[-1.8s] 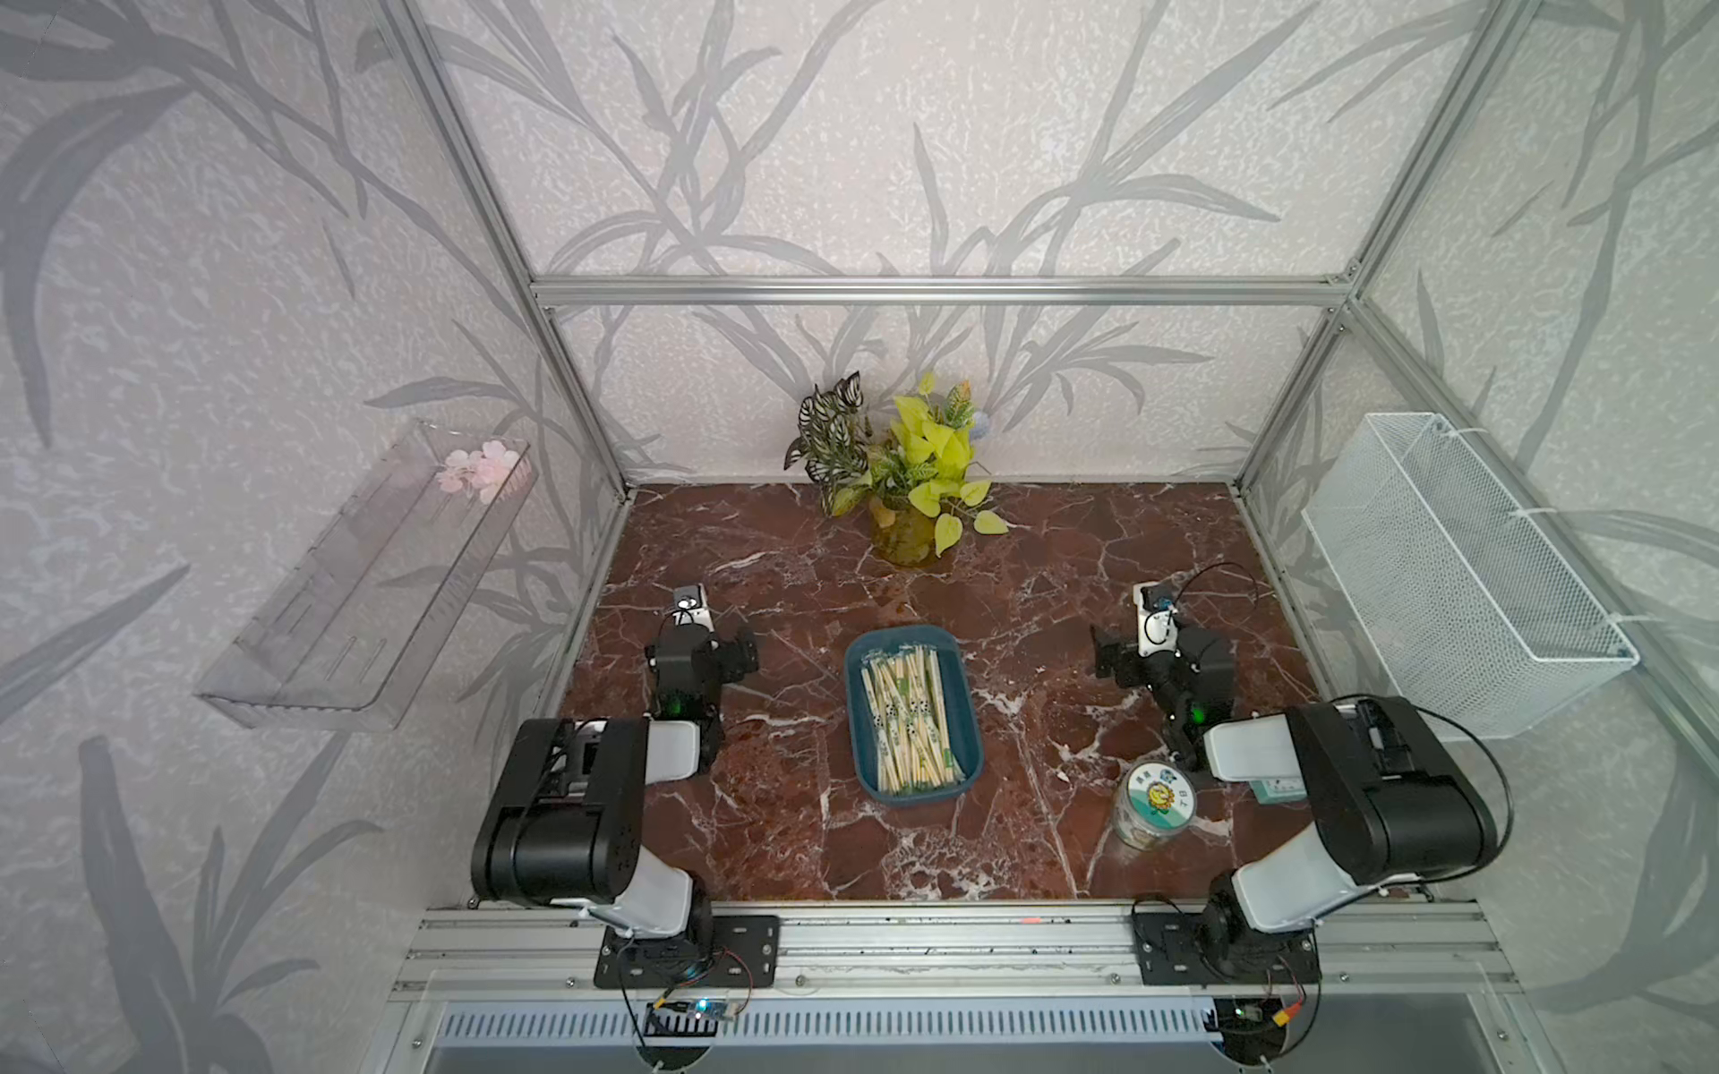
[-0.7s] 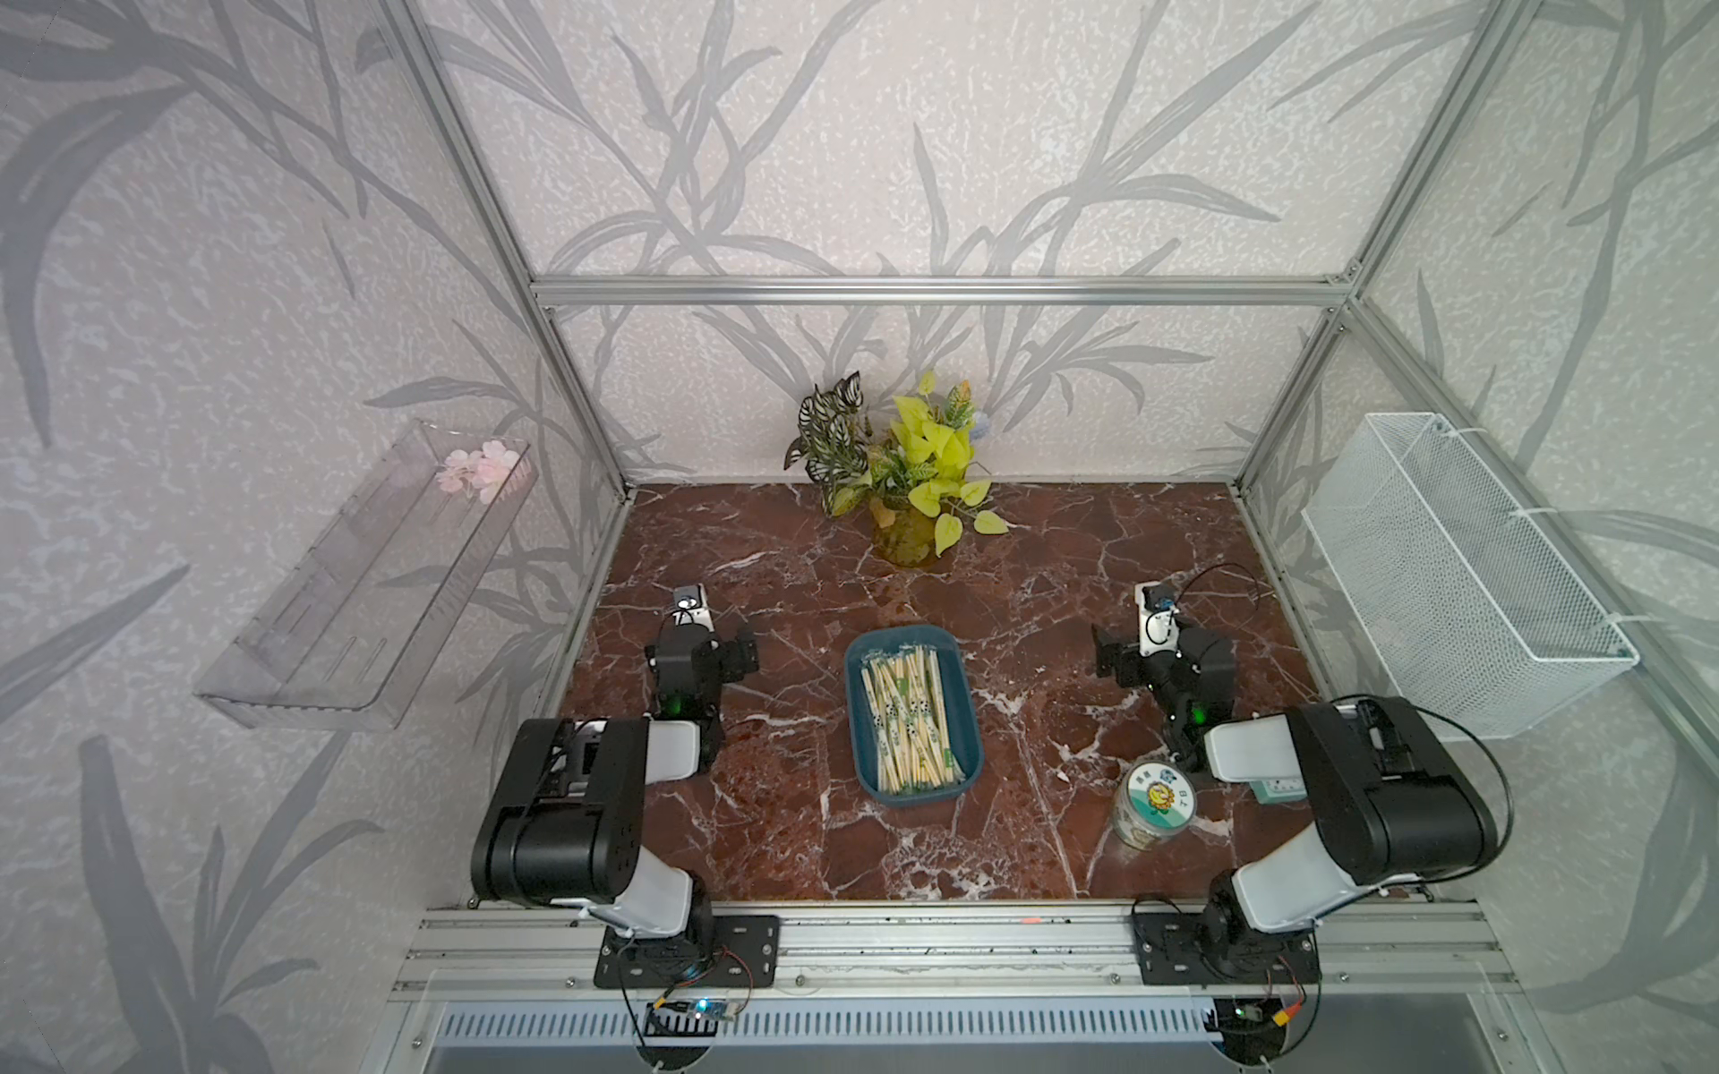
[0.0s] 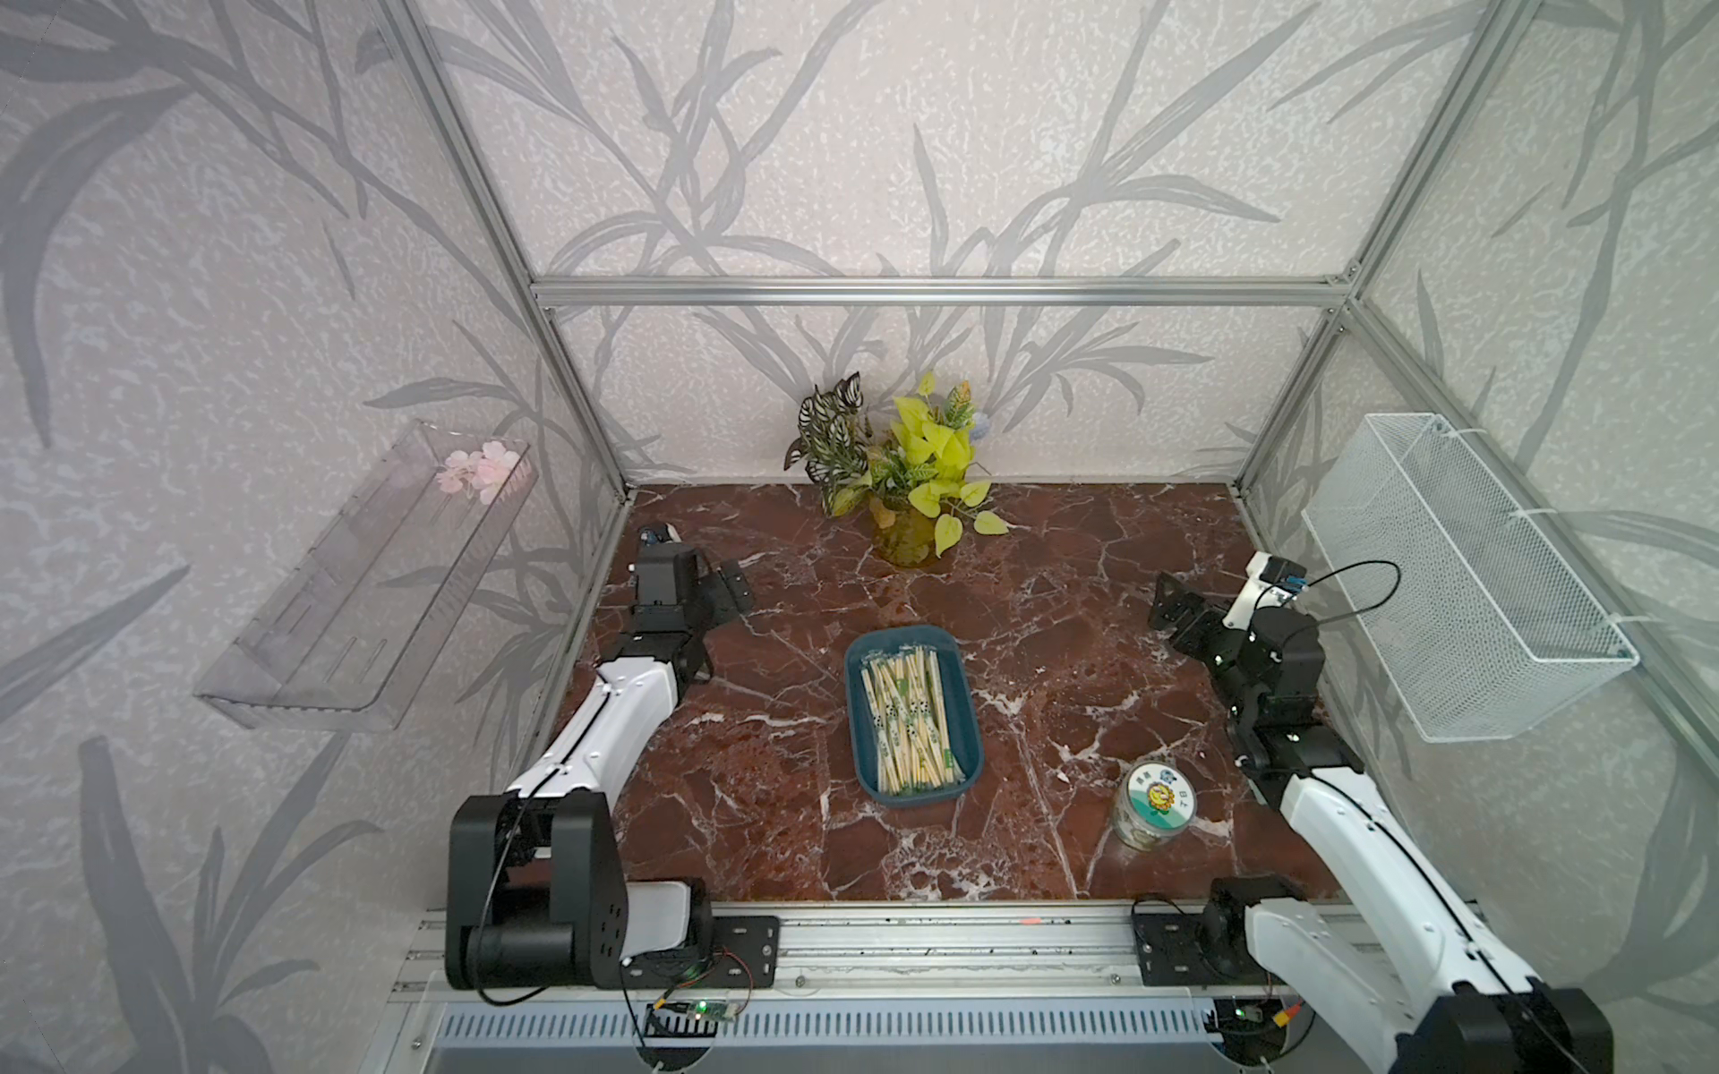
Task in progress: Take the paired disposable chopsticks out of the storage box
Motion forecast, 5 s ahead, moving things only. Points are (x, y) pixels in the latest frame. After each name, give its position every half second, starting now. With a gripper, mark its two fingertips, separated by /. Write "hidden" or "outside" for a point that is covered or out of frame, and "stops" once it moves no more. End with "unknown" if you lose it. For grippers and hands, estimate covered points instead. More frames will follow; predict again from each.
robot's left gripper: (675, 599)/(737, 571) (740, 647)/(798, 613) (751, 670)/(808, 633) stops
robot's right gripper: (1160, 577)/(1220, 604) (1061, 603)/(1114, 617) (935, 672)/(998, 655) (926, 704)/(972, 690) (917, 720)/(940, 713) (910, 709)/(926, 704) (916, 712)/(930, 708) (918, 714)/(926, 712) (912, 708)/(916, 707) (903, 685)/(907, 685) (909, 703)/(924, 701)

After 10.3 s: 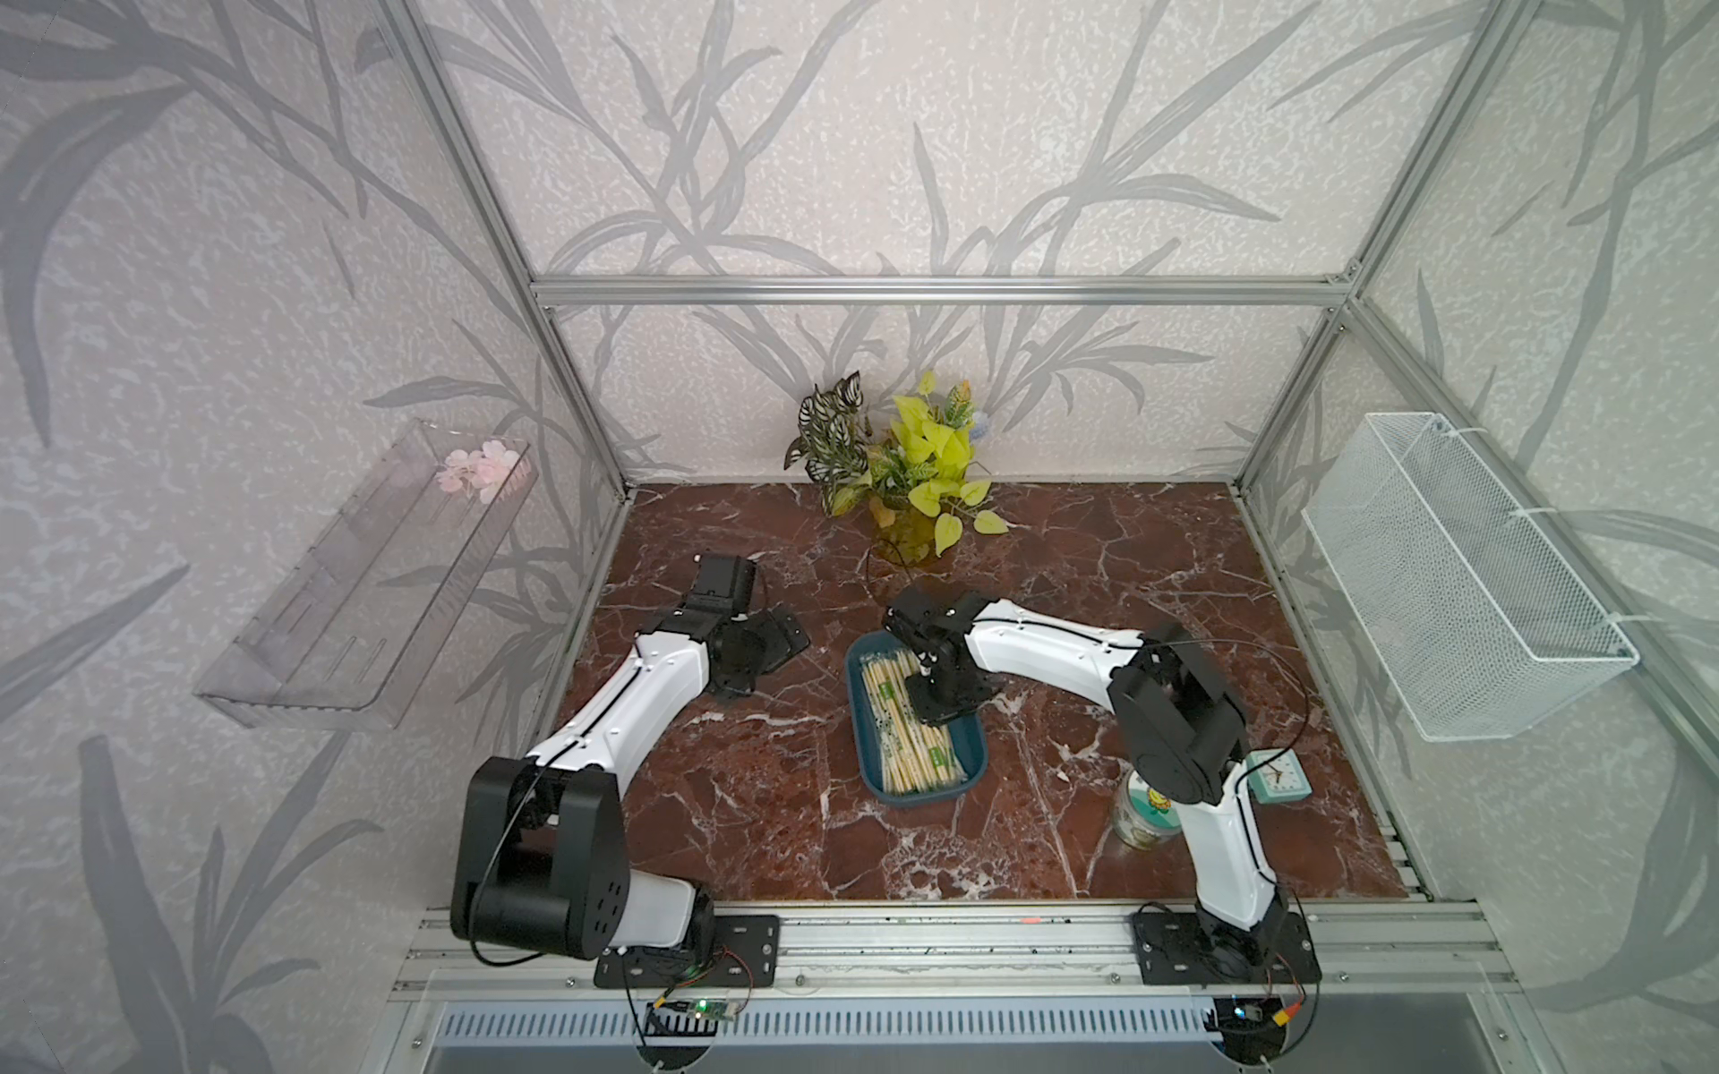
wrapped disposable chopstick pair: (932, 714) (932, 705) (934, 685) (962, 658) (1024, 653) (1034, 684) (1042, 709) stops
robot's right gripper: (936, 719)/(947, 715) (937, 707)/(942, 705) (934, 699)/(939, 699) (947, 645)/(952, 645) (1023, 656)/(1028, 656) (1042, 694)/(1050, 694) (1035, 691)/(1058, 691) (984, 652)/(1007, 652) (919, 698)/(941, 693) (925, 710)/(941, 705) (928, 710)/(938, 707)

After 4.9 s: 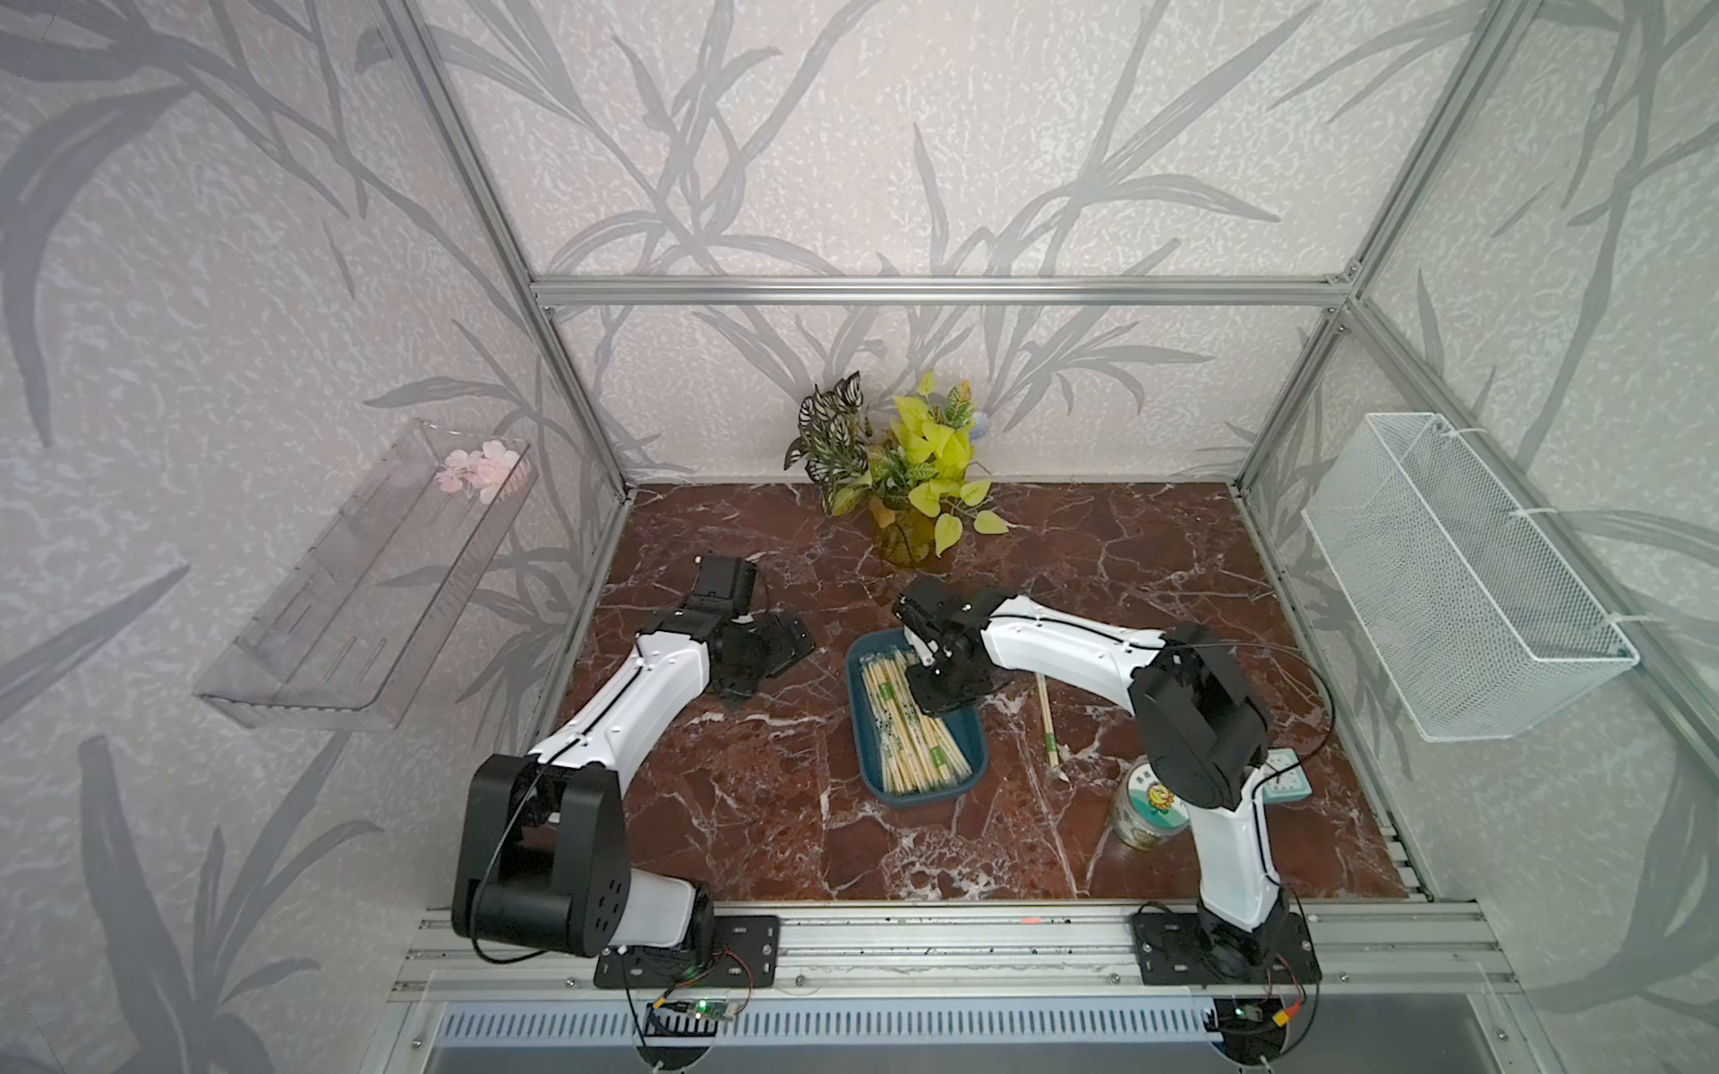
wrapped disposable chopstick pair: (932, 717) (932, 715) (931, 703) (937, 676) (978, 657) (1024, 680) (1030, 700) stops
robot's right gripper: (927, 710)/(939, 706) (930, 714)/(937, 711) (932, 701)/(937, 699) (931, 687)/(934, 686) (979, 645)/(983, 646) (1024, 689)/(1028, 689) (1031, 703)/(1035, 703) (1023, 703)/(1041, 702) (999, 667)/(1026, 668) (937, 674)/(965, 670) (900, 708)/(927, 700)

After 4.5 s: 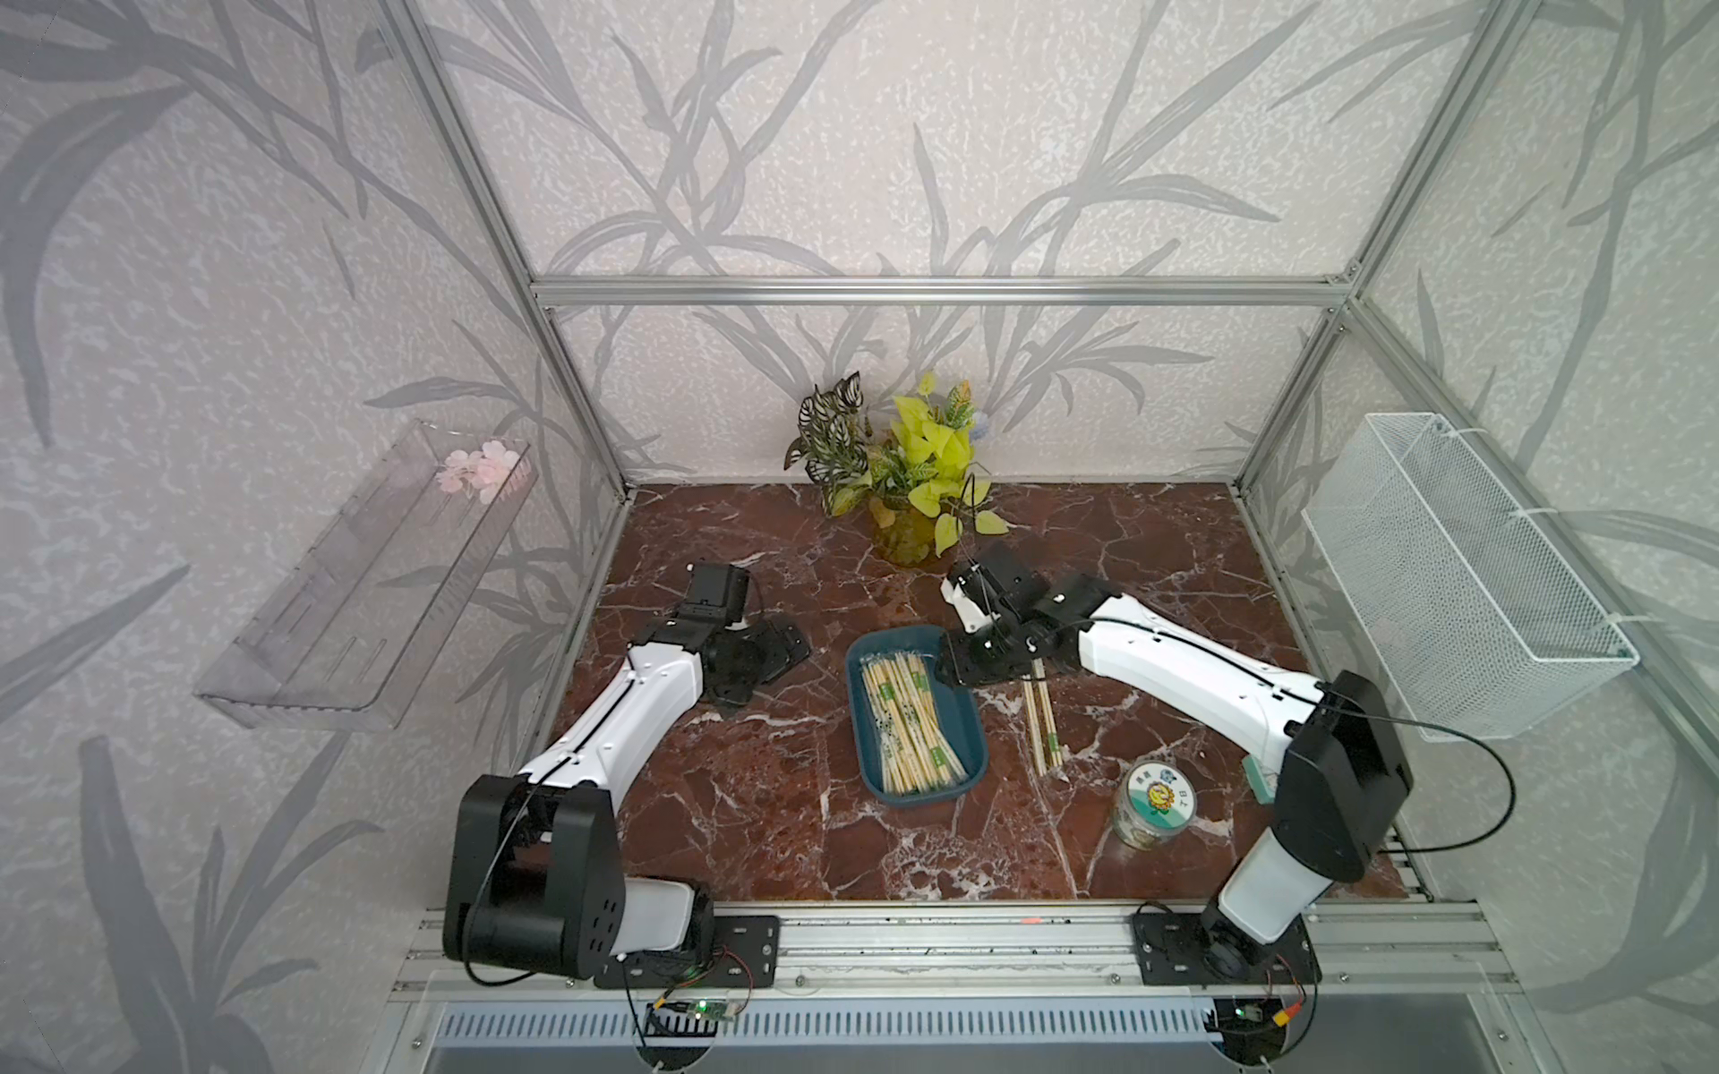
wrapped disposable chopstick pair: (919, 720) (919, 720) (919, 720) (919, 720) (919, 720) (919, 719) (921, 709) (931, 673) (980, 656) (1009, 678) (1016, 699)
robot's right gripper: (937, 674)/(965, 670) (900, 708)/(927, 700) (895, 721)/(923, 712) (909, 724)/(929, 717) (915, 718)/(929, 712) (916, 719)/(926, 715) (920, 711)/(924, 709) (923, 681)/(927, 681) (975, 650)/(979, 651) (1006, 689)/(1011, 689) (1008, 699)/(1020, 698)

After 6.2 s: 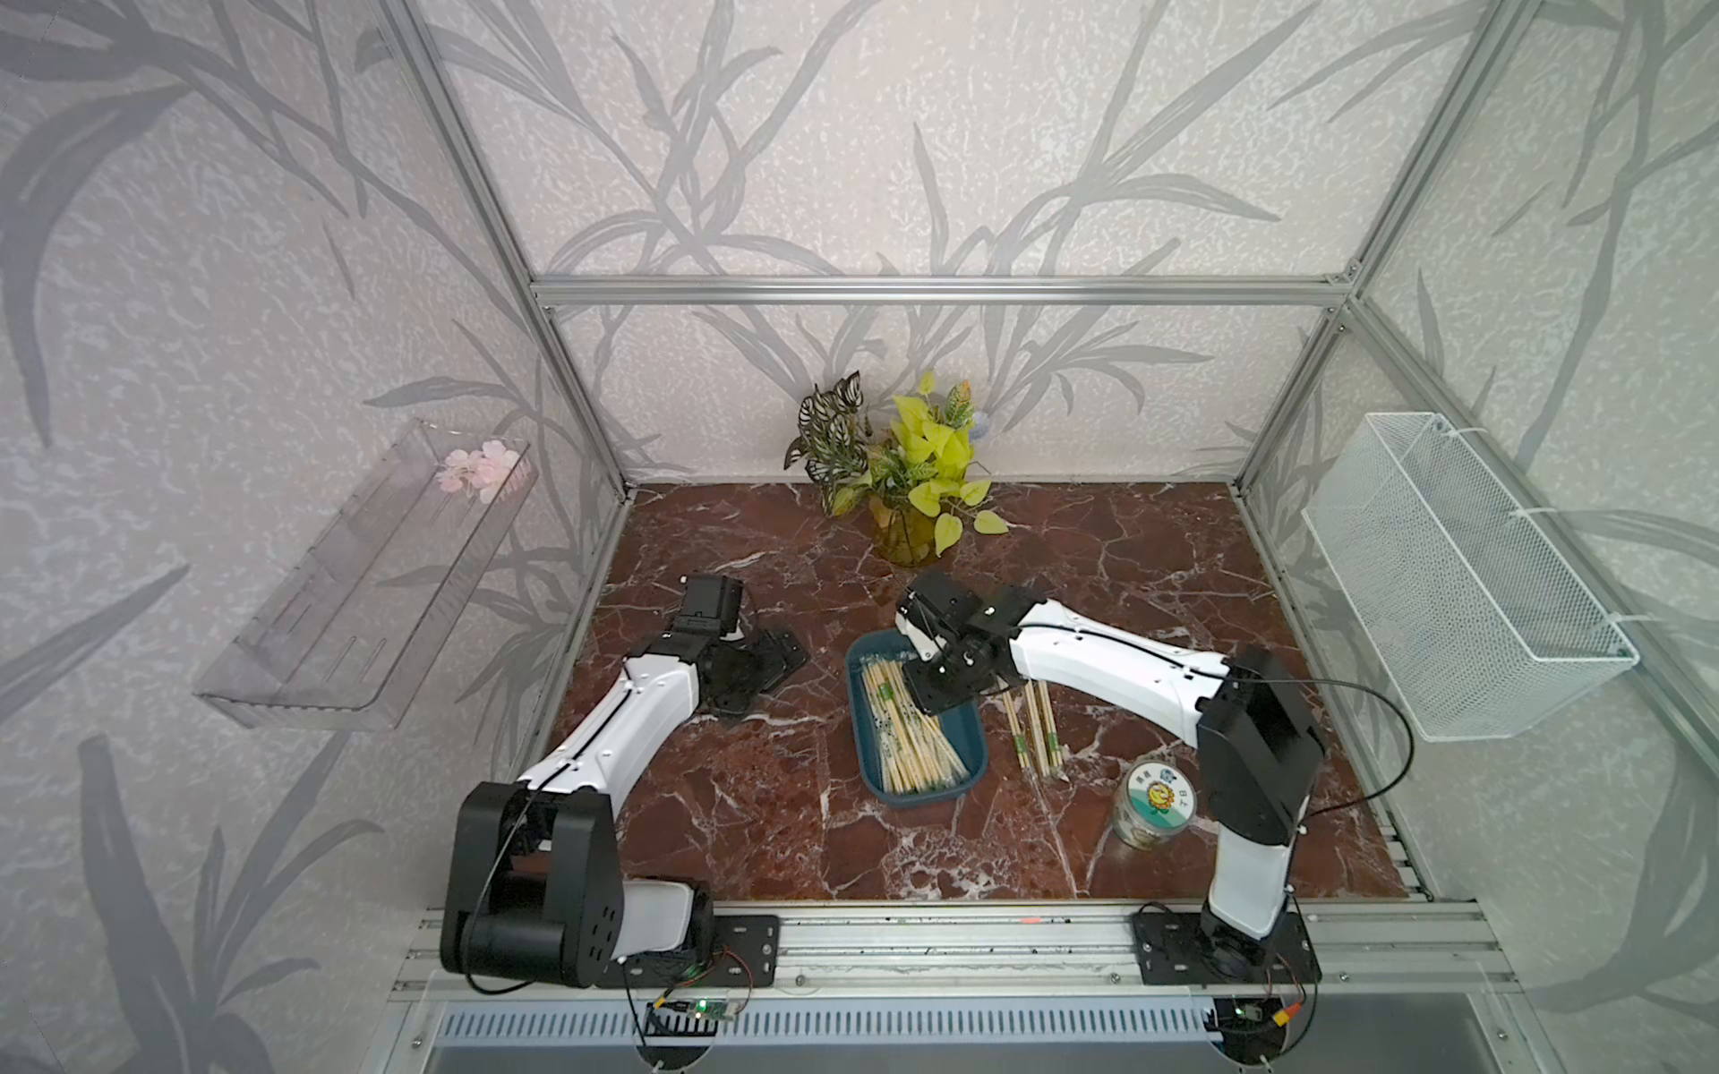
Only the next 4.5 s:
wrapped disposable chopstick pair: (929, 722) (929, 722) (929, 722) (929, 722) (927, 706) (953, 684) (979, 662) (999, 649) (999, 673) (999, 697)
robot's right gripper: (916, 701)/(932, 695) (926, 730)/(942, 723) (932, 742)/(947, 734) (936, 742)/(943, 738) (938, 726)/(943, 724) (934, 707)/(939, 706) (946, 671)/(950, 672) (997, 673)/(1002, 673) (997, 726)/(1002, 726) (993, 726)/(1008, 726)

